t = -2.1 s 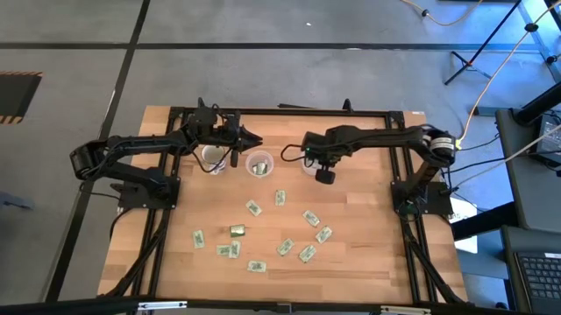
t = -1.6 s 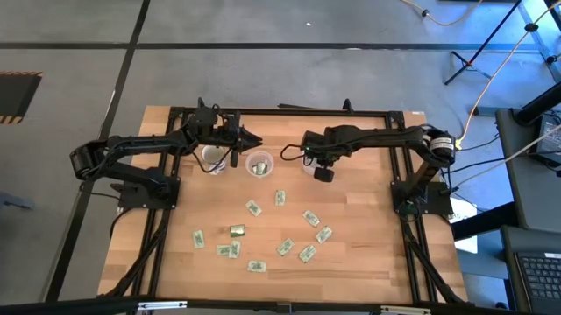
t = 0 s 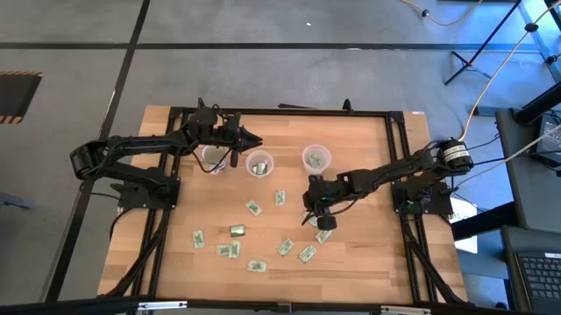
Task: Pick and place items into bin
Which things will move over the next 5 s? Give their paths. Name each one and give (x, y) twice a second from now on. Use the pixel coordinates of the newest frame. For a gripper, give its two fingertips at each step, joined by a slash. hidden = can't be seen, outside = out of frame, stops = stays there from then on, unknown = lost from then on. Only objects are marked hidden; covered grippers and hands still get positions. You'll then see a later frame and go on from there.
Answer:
small green banknote: (311, 218) (311, 218) (310, 217) (315, 195) (316, 157) stops
robot's right gripper: (307, 212)/(305, 205) (309, 215)/(308, 209) (309, 212)/(308, 212) (310, 196)/(310, 196) (318, 152)/(318, 152) (314, 155)/(314, 155) (315, 158)/(316, 155) (321, 158)/(322, 153) (326, 204)/(325, 199) (316, 233)/(314, 228) (322, 241)/(320, 236)

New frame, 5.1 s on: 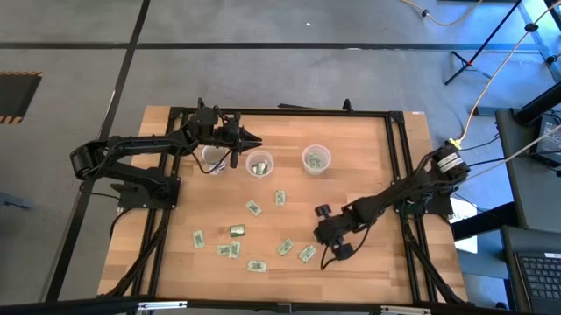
small green banknote: (323, 234) hidden hidden (324, 171) (315, 162) (315, 162) (315, 162) hidden hidden (315, 162) (315, 162)
robot's left gripper: (262, 141)/(262, 144) (262, 141)/(262, 144) (262, 141)/(262, 144) (262, 142)/(262, 145) (261, 143)/(261, 147) (261, 144)/(261, 147) (261, 144)/(261, 147) (261, 144)/(261, 147) (262, 149)/(262, 152) (264, 152)/(263, 156) (267, 162)/(266, 165)
robot's right gripper: (321, 242)/(319, 237) (320, 240)/(319, 239) (320, 221)/(320, 221) (317, 164)/(317, 164) (315, 159)/(315, 159) (315, 158)/(315, 158) (315, 160)/(316, 156) (305, 165)/(306, 159) (302, 197)/(300, 191) (309, 227)/(306, 220) (310, 234)/(308, 228)

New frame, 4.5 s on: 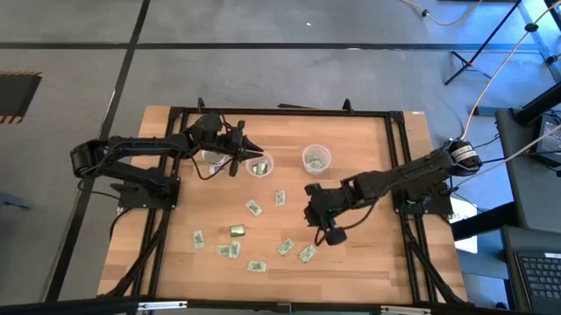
robot's left gripper: (264, 152)/(263, 156) (267, 162)/(266, 165) (266, 180)/(264, 183) (266, 183)/(264, 187) stops
robot's right gripper: (309, 227)/(306, 220) (310, 234)/(308, 228) (315, 249)/(313, 242) (317, 250)/(315, 246) (316, 250)/(314, 247) (316, 251)/(314, 246) (317, 255)/(312, 246) (314, 255)/(309, 246) (313, 253)/(311, 250) (313, 253)/(311, 251) (314, 244)/(314, 244)

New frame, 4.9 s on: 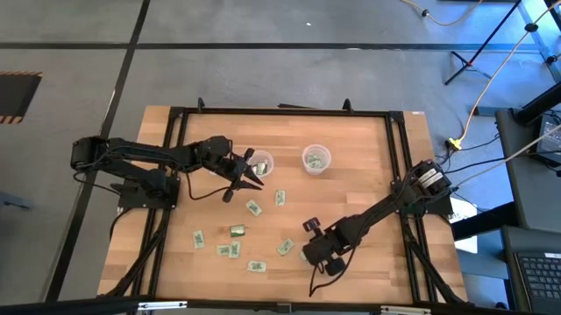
small green banknote: (308, 253) (311, 219) (314, 185) (316, 164) (315, 162) (314, 160) hidden hidden hidden hidden hidden
robot's left gripper: (264, 186)/(262, 189) (264, 185)/(263, 188) (264, 187)/(263, 190) (260, 208)/(257, 211) (261, 204)/(259, 210) (232, 208)/(231, 216) (205, 223)/(206, 229) (199, 224)/(200, 231) (198, 228)/(200, 234) (198, 230)/(199, 235) (199, 233)/(199, 234)
robot's right gripper: (313, 249)/(313, 249) (314, 211)/(314, 211) (319, 160)/(319, 160) (320, 160)/(320, 160) (320, 157)/(321, 154) (316, 154)/(319, 147) stops

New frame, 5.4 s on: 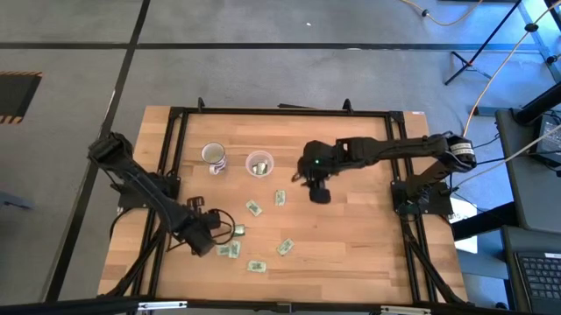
small green banknote: hidden hidden hidden (280, 169) (281, 169) (282, 169) (283, 168) (286, 167) (313, 154) (322, 145) (318, 156)
robot's left gripper: (208, 225)/(208, 225) (245, 199)/(245, 199) (275, 170)/(275, 170) (278, 163)/(278, 163) (280, 163)/(280, 163) (281, 164)/(281, 164) (281, 163)/(281, 164) (264, 152)/(268, 158) (258, 157)/(263, 162) (280, 189)/(281, 195) (272, 208)/(270, 214)
robot's right gripper: (302, 186)/(302, 178) (289, 207)/(286, 198) (279, 193)/(279, 184) (282, 177)/(285, 168) (282, 177)/(285, 168) (283, 174)/(285, 170) (284, 173)/(284, 172) (287, 170)/(287, 170) (317, 160)/(317, 160) (324, 160)/(324, 160) (320, 163)/(320, 163)

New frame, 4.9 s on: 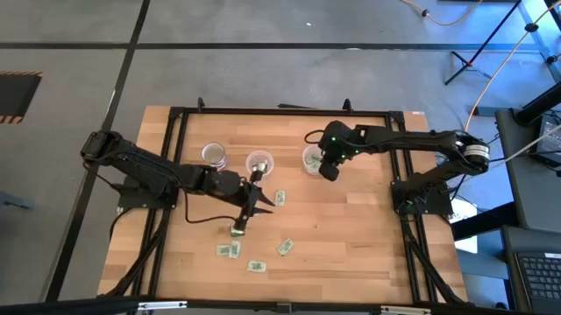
small green banknote: (280, 198) (280, 198) (280, 198) (280, 198) (280, 198) (280, 198) (280, 198) (280, 198) (282, 196) (287, 184) (301, 171)
robot's left gripper: (274, 207)/(272, 213) (266, 208)/(265, 213) (262, 211)/(260, 216) stops
robot's right gripper: (321, 163)/(321, 163) (319, 164)/(320, 162) (321, 153)/(324, 147) (309, 167)/(310, 160) (286, 196)/(284, 191) (281, 202)/(280, 197) (280, 205)/(279, 200) (281, 203)/(281, 202) (281, 202)/(281, 202) (283, 189)/(283, 189) (311, 161)/(311, 161)

